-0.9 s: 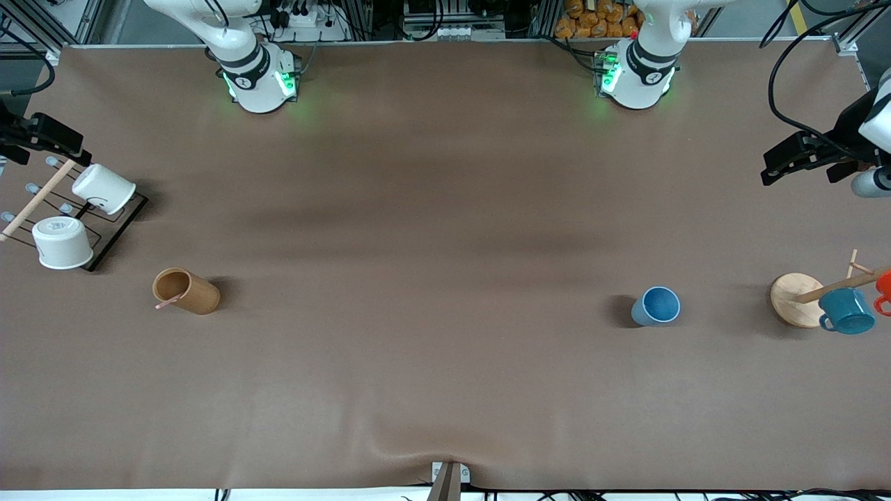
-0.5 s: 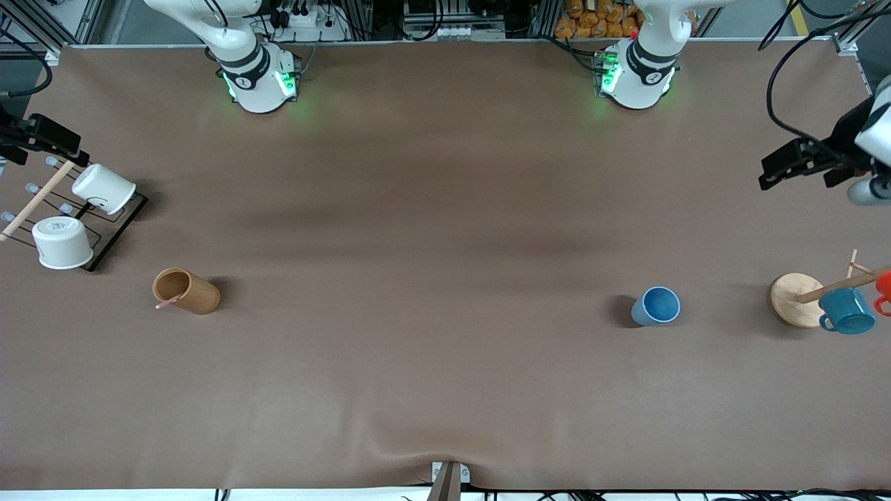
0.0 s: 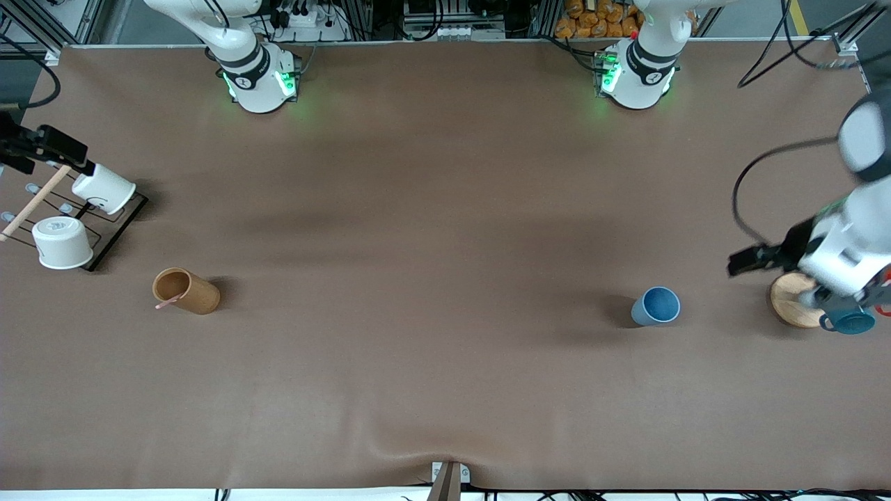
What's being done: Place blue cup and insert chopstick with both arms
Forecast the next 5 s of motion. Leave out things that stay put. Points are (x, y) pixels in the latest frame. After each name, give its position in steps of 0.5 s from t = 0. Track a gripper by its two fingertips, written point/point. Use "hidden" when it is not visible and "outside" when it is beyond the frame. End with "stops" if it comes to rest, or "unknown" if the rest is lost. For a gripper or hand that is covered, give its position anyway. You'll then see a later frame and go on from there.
blue cup: (656, 306) (656, 306) (656, 306) (606, 289) (532, 263) (458, 237) (431, 210) stops
pink chopstick: (177, 299) (177, 299) (177, 299) (177, 299) (177, 299) (177, 299) (177, 299) (177, 299) (177, 299) (170, 291) (144, 279)
robot's left gripper: (732, 273)/(781, 269) (684, 301)/(726, 297) (670, 307)/(696, 305) (668, 312)/(670, 312) (593, 294)/(595, 294) (475, 241)/(477, 240) (442, 206)/(444, 206) (434, 206)/(449, 201) (502, 220)/(546, 202) (683, 243)/(734, 226) (751, 218)/(809, 212)
robot's right gripper: (35, 170)/(91, 172) (50, 258)/(107, 258) (88, 304)/(139, 302) (112, 304)/(159, 303) (137, 309)/(181, 309) (145, 310)/(178, 310) (155, 305)/(174, 305) (158, 301)/(173, 302) (164, 301)/(169, 301) (156, 297)/(161, 297) (111, 281)/(117, 281)

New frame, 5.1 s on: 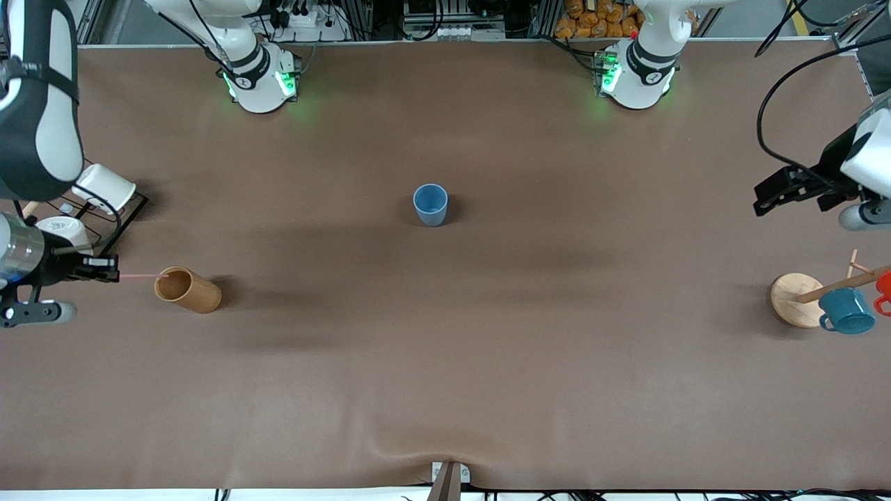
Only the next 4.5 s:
pink chopstick: (136, 276) (188, 267) (276, 241) (399, 205) (430, 195) (431, 196) (434, 202) (437, 209) stops
robot's left gripper: (759, 211)/(818, 206) (755, 204)/(815, 201) (757, 204)/(817, 201) (758, 204)/(817, 200) (757, 202)/(817, 199) (756, 201)/(816, 197) (756, 200)/(815, 196) (755, 198)/(814, 195) (758, 196)/(818, 192) (760, 190)/(820, 186)
robot's right gripper: (111, 276)/(116, 276) (161, 267)/(166, 266) (260, 242)/(265, 239) (408, 197)/(412, 194) (420, 188)/(424, 186) (430, 177)/(434, 174) (437, 184)/(442, 182) (418, 197)/(450, 181) (277, 225)/(328, 218) (83, 212)/(141, 212)

